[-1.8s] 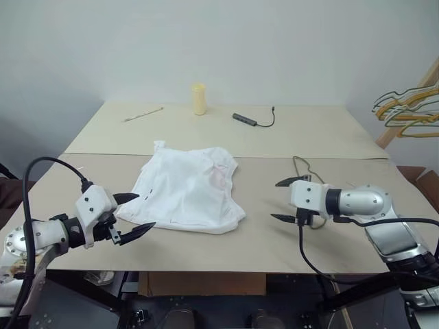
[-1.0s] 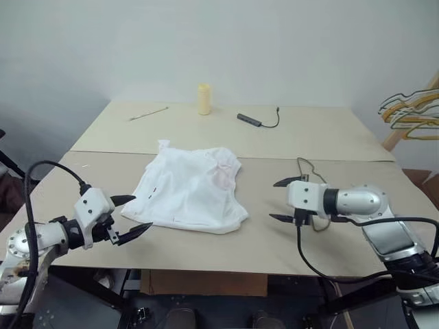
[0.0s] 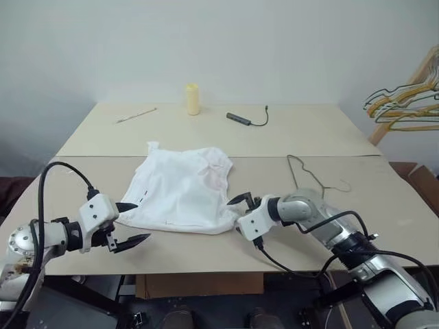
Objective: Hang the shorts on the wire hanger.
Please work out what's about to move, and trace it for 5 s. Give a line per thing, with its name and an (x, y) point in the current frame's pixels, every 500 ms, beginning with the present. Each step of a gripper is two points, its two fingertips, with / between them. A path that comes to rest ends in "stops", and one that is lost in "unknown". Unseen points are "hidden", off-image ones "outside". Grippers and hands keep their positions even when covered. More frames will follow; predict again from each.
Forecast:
white shorts: (182, 191) (182, 191) (182, 190) (181, 188) (180, 203) (178, 217) (176, 221) (174, 225) (167, 228) (158, 232) (159, 233)
green wire hanger: (311, 188) (311, 188) (310, 188) (308, 187) (306, 187) (305, 187) (305, 187) (305, 187) (298, 184) (289, 181) (290, 182)
left gripper: (138, 206)/(151, 234) (129, 204)/(140, 231) (127, 208)/(135, 227) (127, 214)/(131, 221) (118, 252)/(120, 256) (112, 288)/(114, 293) (120, 260)/(124, 277) (134, 199)/(139, 236) (162, 183)/(169, 218) (183, 174)/(189, 209) (184, 175)/(191, 209)
right gripper: (227, 204)/(236, 228) (230, 216)/(234, 224) (231, 214)/(234, 219) (233, 210)/(235, 213) (240, 222)/(242, 225) (244, 233)/(246, 236) (254, 209)/(251, 220) (271, 167)/(258, 191) (280, 170)/(266, 188) (279, 178)/(268, 195) (278, 191)/(275, 197)

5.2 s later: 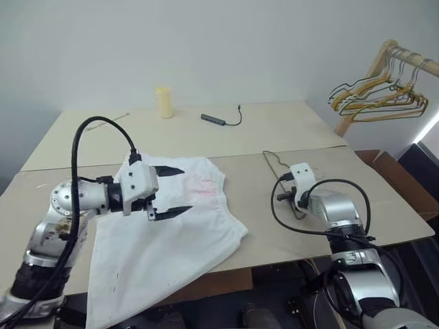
green wire hanger: (291, 182) (259, 129) (230, 122) (218, 126) (201, 122) (185, 113) (188, 107) (193, 106) (217, 129) (255, 167) (277, 204)
left gripper: (185, 172)/(193, 206) (217, 140)/(219, 142) (205, 127)/(207, 129) (195, 122)/(197, 125) (177, 117)/(179, 119) (151, 109)/(154, 111) (150, 102)/(153, 105) (155, 101)/(158, 104) (164, 129)/(169, 139) (179, 176)/(185, 197) (184, 192)/(188, 220)
right gripper: (276, 197)/(277, 199) (259, 156)/(259, 159) (239, 156)/(237, 158) (231, 160)/(230, 162) (236, 170)/(231, 177) (243, 188)/(240, 199) (224, 190)/(221, 202) (216, 190)/(214, 196) (235, 203)/(235, 205) (269, 223)/(268, 225) (294, 245)/(293, 247)

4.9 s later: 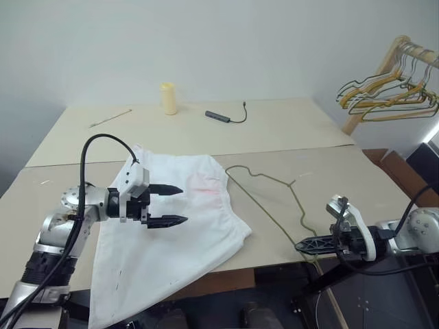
white shorts: (165, 230) (165, 230) (167, 228) (169, 229) (171, 227) (180, 219) (179, 215) (171, 217) (165, 221) (164, 224) (163, 227)
green wire hanger: (277, 202) (274, 209) (265, 208) (258, 198) (247, 191) (252, 175) (243, 162) (220, 147) (193, 151) (187, 154) (182, 157)
left gripper: (184, 191)/(188, 219) (184, 195)/(188, 223) (182, 198)/(188, 225) (183, 200)/(189, 227) (184, 201)/(191, 228) (183, 203)/(191, 230) (181, 188)/(189, 215) (163, 102)/(174, 134) (161, 124)/(161, 155) (158, 140)/(160, 158) (157, 155)/(160, 160)
right gripper: (295, 245)/(294, 247) (289, 245)/(288, 247) (284, 247)/(283, 249) (281, 233)/(281, 235) (268, 224)/(268, 226) (268, 209)/(268, 211) (268, 197)/(268, 199) (252, 178)/(252, 180) (233, 182)/(233, 184) (229, 184)/(230, 186) (228, 184)/(228, 186)

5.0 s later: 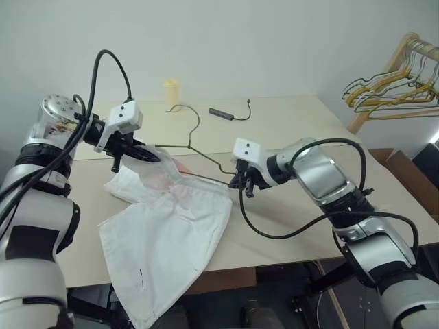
white shorts: (163, 227) (161, 226) (159, 226) (158, 225) (158, 224) (183, 212) (189, 212) (193, 206) (196, 199) (196, 197) (196, 202)
green wire hanger: (182, 157) (181, 153) (180, 150) (176, 148) (172, 147) (170, 149) (172, 153) (174, 151) (176, 149) (178, 149) (181, 155)
left gripper: (157, 155)/(160, 160) (155, 154)/(158, 159) (152, 153)/(155, 157) (147, 153)/(150, 156) (145, 152)/(147, 156) (142, 157)/(145, 160) (145, 162)/(147, 164) (145, 160)/(147, 163) (147, 157)/(150, 160) (150, 157)/(153, 160) (153, 162)/(156, 164)
right gripper: (228, 184)/(228, 186) (225, 193)/(225, 195) (222, 202)/(222, 204) (212, 202)/(211, 204) (217, 202)/(217, 204) (244, 178)/(244, 180) (252, 176)/(252, 178) (250, 158)/(250, 160) (233, 149)/(233, 151) (224, 148)/(220, 162) (228, 149)/(222, 169)

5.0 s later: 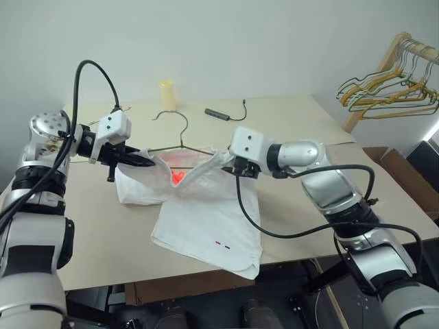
white shorts: (196, 202) (198, 204) (199, 204) (247, 195) (294, 185) (341, 180) (376, 185) (388, 186) (390, 188) stops
green wire hanger: (181, 155) (183, 155) (184, 155) (262, 152) (339, 150) (413, 149) hidden hidden hidden hidden hidden
left gripper: (153, 162)/(156, 164) (156, 160)/(159, 163) (157, 160)/(160, 164) (158, 143)/(163, 155) (159, 125)/(166, 146) (159, 111)/(169, 140) (160, 112)/(170, 141) (161, 117)/(171, 146) (162, 119)/(172, 149) (163, 121)/(172, 151) (157, 130)/(168, 157)
right gripper: (228, 149)/(222, 169) (228, 154)/(216, 175) (222, 164)/(217, 171) (281, 162)/(277, 168) (340, 160)/(337, 165) (398, 160)/(396, 164) outside outside outside outside (394, 84)/(351, 86)

